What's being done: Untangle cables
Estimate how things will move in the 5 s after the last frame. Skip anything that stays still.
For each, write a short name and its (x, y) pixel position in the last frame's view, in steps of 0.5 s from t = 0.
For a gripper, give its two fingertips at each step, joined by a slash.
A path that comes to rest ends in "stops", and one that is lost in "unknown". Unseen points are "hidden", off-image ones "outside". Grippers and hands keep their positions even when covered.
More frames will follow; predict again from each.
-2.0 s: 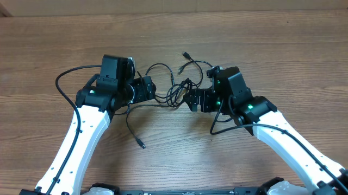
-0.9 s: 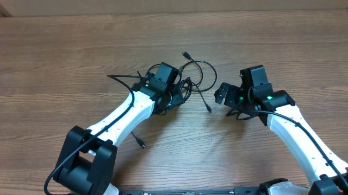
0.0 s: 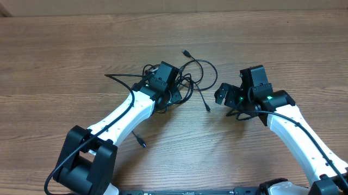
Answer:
tangled black cables: (175, 90) (175, 89) (176, 88) (178, 89) (181, 94) (182, 95) (183, 96) (184, 95) (186, 94) (186, 91) (185, 90)
robot's left gripper: (167, 98)/(174, 95) (165, 97)/(173, 94) (170, 94)/(170, 94) (174, 82)/(174, 82) (176, 93)/(176, 93) (179, 94)/(179, 94) (183, 96)/(183, 96) (188, 94)/(188, 94) (190, 95)/(190, 95) (171, 84)/(171, 84) (168, 86)/(168, 86)
robot's right gripper: (217, 95)/(241, 104) (217, 96)/(241, 104) (218, 99)/(242, 108) (206, 94)/(226, 102) (195, 89)/(212, 94) (192, 96)/(209, 112) (193, 84)/(207, 104) (189, 86)/(198, 100) (190, 88)/(190, 88) (202, 83)/(202, 83) (246, 65)/(246, 65)

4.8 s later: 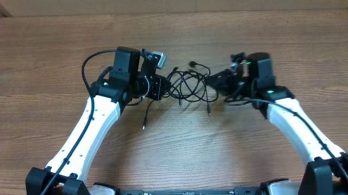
tangled black cables: (185, 88) (186, 91) (187, 92) (188, 95) (188, 95) (187, 91) (200, 86) (197, 101) (197, 108) (199, 108) (201, 108)
robot's left gripper: (169, 84)/(169, 84) (168, 86)/(168, 86) (172, 89)/(172, 89) (177, 91)/(177, 91) (177, 91)/(178, 91) (176, 92)/(176, 92) (174, 101)/(175, 101) (151, 118)/(151, 118) (154, 102)/(156, 102) (154, 101)/(169, 100) (167, 108)/(182, 109)
robot's right gripper: (205, 81)/(205, 81) (287, 69)/(287, 72) (229, 88)/(234, 94) (197, 87)/(204, 92) (190, 93)/(193, 96) (184, 85)/(184, 85) (228, 52)/(228, 52) (323, 45)/(323, 45) (318, 63)/(317, 73) (242, 75)/(254, 86) (235, 80)/(252, 91)

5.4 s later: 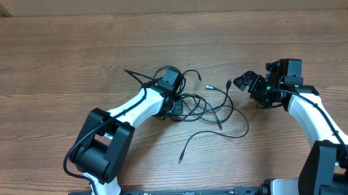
tangled black cables: (200, 108) (196, 105) (196, 106) (194, 110) (195, 112) (177, 108) (171, 102) (180, 103) (182, 106) stops
robot's left gripper: (173, 111)/(174, 111) (167, 104)/(167, 104) (176, 103)/(176, 103) (172, 106)/(172, 106) (176, 105)/(176, 105) (144, 93)/(145, 93) (140, 97)/(140, 97) (158, 96)/(158, 96) (167, 104)/(167, 104) (166, 104)/(166, 104) (169, 105)/(169, 105)
robot's right gripper: (235, 83)/(253, 96) (223, 89)/(234, 97) (194, 97)/(208, 91) (186, 101)/(202, 90) (188, 99)/(188, 99) (196, 94)/(196, 94) (250, 72)/(250, 72) (218, 83)/(230, 81) (189, 94)/(207, 79) (186, 99)/(202, 85) (183, 93)/(200, 78)

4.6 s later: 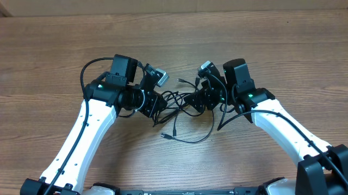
tangled black cables: (182, 109) (183, 108) (184, 107) (181, 111) (180, 110) (179, 102) (181, 103) (182, 102) (182, 101) (189, 95) (191, 84)
robot's left gripper: (166, 104)/(166, 104) (169, 105)/(169, 105) (174, 108)/(174, 108) (164, 111)/(164, 111) (161, 104)/(161, 104) (161, 91)/(161, 91) (169, 93)/(169, 93) (172, 91)/(173, 91) (175, 89)/(176, 89) (158, 86)/(158, 86) (145, 52)/(145, 52)
robot's right gripper: (186, 99)/(201, 85) (183, 91)/(200, 77) (174, 68)/(194, 55) (200, 53)/(215, 53) (192, 73)/(202, 82) (191, 77)/(201, 96) (185, 82)/(192, 97) (185, 86)/(190, 95) (181, 93)/(181, 93) (223, 89)/(223, 89) (267, 99)/(267, 99)

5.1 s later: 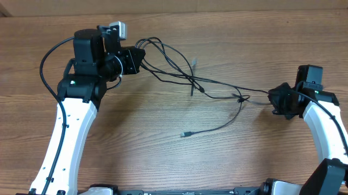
tangled black cables: (190, 81) (188, 94) (187, 94) (187, 94) (188, 94) (191, 85) (191, 84) (190, 86) (187, 85) (183, 82) (192, 83)
robot's left gripper: (143, 52)/(143, 52) (131, 73)/(145, 63) (153, 96)/(166, 89) (151, 110)/(162, 103) (162, 110)/(162, 110) (161, 58)/(162, 58) (167, 46)/(167, 46) (183, 47)/(183, 47) (180, 50)/(180, 50) (142, 63)/(142, 64) (144, 66)/(144, 66)
robot's right gripper: (272, 100)/(273, 102) (271, 97)/(284, 113) (265, 100)/(280, 118) (264, 100)/(279, 119) (263, 100)/(280, 120) (261, 87)/(278, 106) (223, 80)/(237, 82) (189, 64)/(208, 61) (166, 67)/(179, 60) (199, 41)/(199, 41) (221, 29)/(221, 29)

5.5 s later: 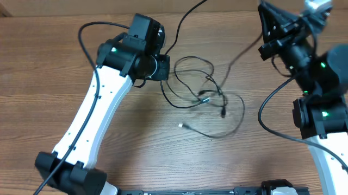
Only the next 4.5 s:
tangled black cables: (203, 86) (209, 88) (209, 91) (209, 94) (208, 96) (208, 90) (208, 84) (211, 89) stops
robot's left gripper: (162, 71)/(162, 71) (173, 77)/(173, 77) (175, 75)/(176, 75) (175, 78)/(175, 78) (175, 78)/(175, 78) (175, 77)/(175, 77) (175, 77)/(175, 77) (175, 75)/(176, 75) (181, 73)/(181, 72) (187, 71)/(187, 71)
robot's right gripper: (264, 9)/(264, 9) (247, 49)/(276, 50) (224, 73)/(246, 74) (209, 78)/(222, 74) (214, 79)/(220, 77) (216, 55)/(216, 55) (227, 33)/(227, 33) (221, 74)/(221, 74) (197, 81)/(197, 81) (189, 79)/(189, 79)

